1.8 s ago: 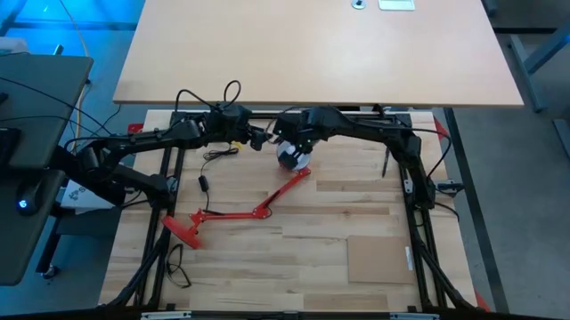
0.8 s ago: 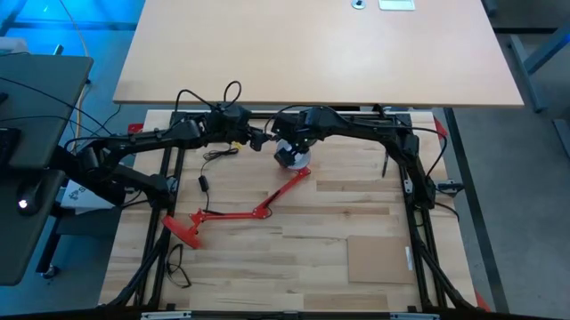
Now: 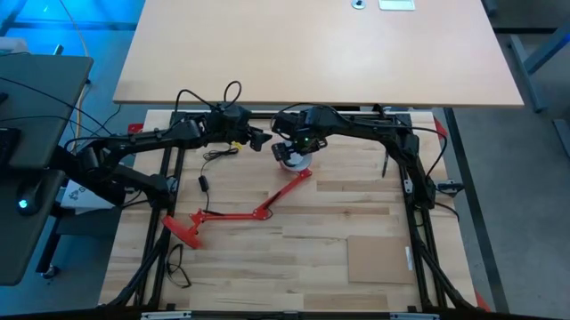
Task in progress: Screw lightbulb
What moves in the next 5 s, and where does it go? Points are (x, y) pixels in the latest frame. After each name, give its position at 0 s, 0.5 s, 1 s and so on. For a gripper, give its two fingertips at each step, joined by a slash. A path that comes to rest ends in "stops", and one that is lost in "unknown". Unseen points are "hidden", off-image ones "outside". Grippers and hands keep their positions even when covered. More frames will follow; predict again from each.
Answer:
robot's left gripper: (263, 131)/(271, 136) (263, 132)/(271, 136) (263, 132)/(271, 137) (262, 131)/(271, 136) (262, 131)/(271, 136) (262, 131)/(271, 136) (262, 131)/(271, 136) (262, 131)/(271, 137) (252, 115)/(261, 119) (246, 108)/(255, 111) (246, 108)/(255, 112)
robot's right gripper: (285, 158)/(301, 154) (294, 161)/(297, 150) (301, 158)/(290, 149) (293, 157)/(284, 146) (292, 156)/(282, 145) (292, 157)/(283, 146) (297, 157)/(284, 146) (301, 151)/(287, 137) (305, 153)/(292, 137) (303, 161)/(294, 140) (273, 150)/(276, 129)

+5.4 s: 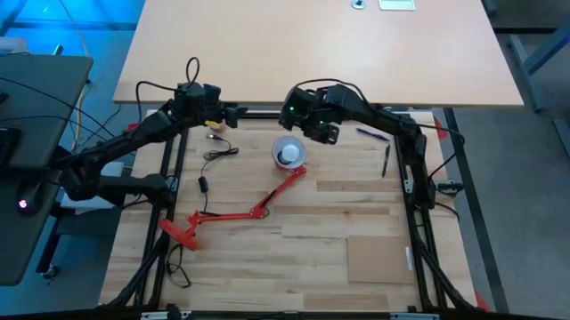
robot's left gripper: (238, 105)/(247, 109) (236, 105)/(245, 111) (233, 112)/(242, 119) (237, 117)/(244, 126) stops
robot's right gripper: (290, 130)/(310, 138) (286, 136)/(306, 147) (274, 130)/(295, 137) (273, 155)/(292, 165) (283, 149)/(300, 160) (281, 146)/(299, 157) (281, 148)/(298, 158) (285, 149)/(296, 156) (285, 148)/(297, 154) (284, 151)/(296, 157) (280, 150)/(298, 158)

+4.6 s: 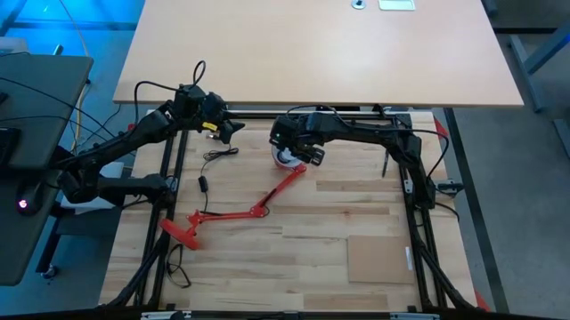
robot's left gripper: (237, 116)/(244, 125) (237, 116)/(244, 125) (236, 118)/(243, 127) (236, 118)/(243, 127) (236, 118)/(243, 127) (236, 118)/(243, 127) (236, 118)/(243, 127) (235, 121)/(242, 130) (231, 145)/(236, 152) (233, 165)/(234, 165) (234, 162)/(236, 163)
robot's right gripper: (283, 151)/(296, 157) (280, 149)/(298, 157) (281, 146)/(299, 153) (276, 157)/(295, 162) (281, 149)/(300, 155) (277, 151)/(295, 158) (281, 152)/(296, 158) (290, 163)/(304, 159) (299, 166)/(297, 151) (298, 163)/(288, 151) (294, 163)/(285, 150)

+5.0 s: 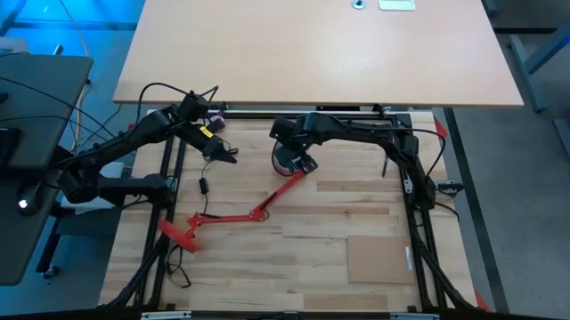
robot's left gripper: (234, 162)/(236, 163) (234, 162)/(236, 162) (234, 161)/(236, 162) (234, 161)/(236, 162) (235, 159)/(237, 161) (235, 159)/(237, 161) (239, 154)/(240, 156) (240, 152)/(241, 155) stops
robot's right gripper: (294, 163)/(285, 150) (291, 162)/(283, 148) (295, 171)/(282, 157) (296, 165)/(282, 149) (298, 160)/(284, 141) (283, 162)/(282, 139) (264, 158)/(285, 155) (277, 156)/(300, 154) (274, 155)/(295, 152) (280, 158)/(301, 153) (280, 161)/(301, 157)

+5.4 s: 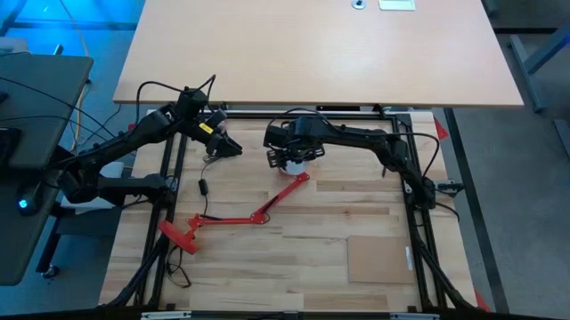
robot's right gripper: (285, 162)/(300, 159) (286, 170)/(300, 165) (290, 170)/(299, 167) (288, 159)/(291, 158) (293, 175)/(301, 162) (300, 177)/(308, 163) (305, 182)/(313, 167) (304, 174)/(310, 163) (298, 155)/(306, 144) (301, 197)/(310, 187) (335, 208)/(347, 203)

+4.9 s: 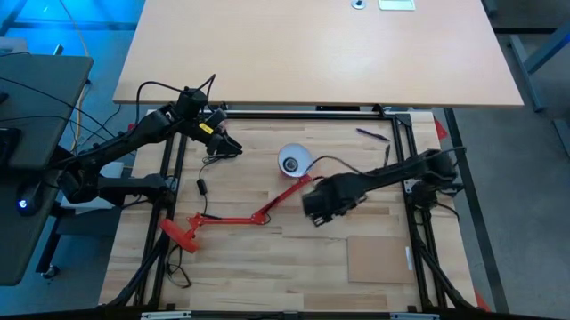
white light bulb: hidden hidden hidden hidden hidden (369, 181) (363, 186) (357, 190) (354, 192) (357, 193) (362, 192)
robot's left gripper: (241, 148)/(242, 153) (241, 147)/(243, 151) (240, 143)/(244, 147) (241, 135)/(246, 138) (227, 130)/(227, 131) (238, 155)/(238, 155) (247, 180)/(247, 180) (240, 185)/(240, 185) (242, 187)/(242, 187) (237, 188)/(237, 188) (227, 189)/(227, 189)
robot's right gripper: (327, 215)/(338, 208) (345, 191)/(357, 188) (345, 191)/(361, 187) (349, 192)/(363, 182) (341, 166)/(343, 166) (330, 140)/(330, 140) (346, 142)/(346, 142) (339, 160)/(339, 160) (345, 181)/(345, 181) (350, 185)/(350, 185) (359, 170)/(359, 170)

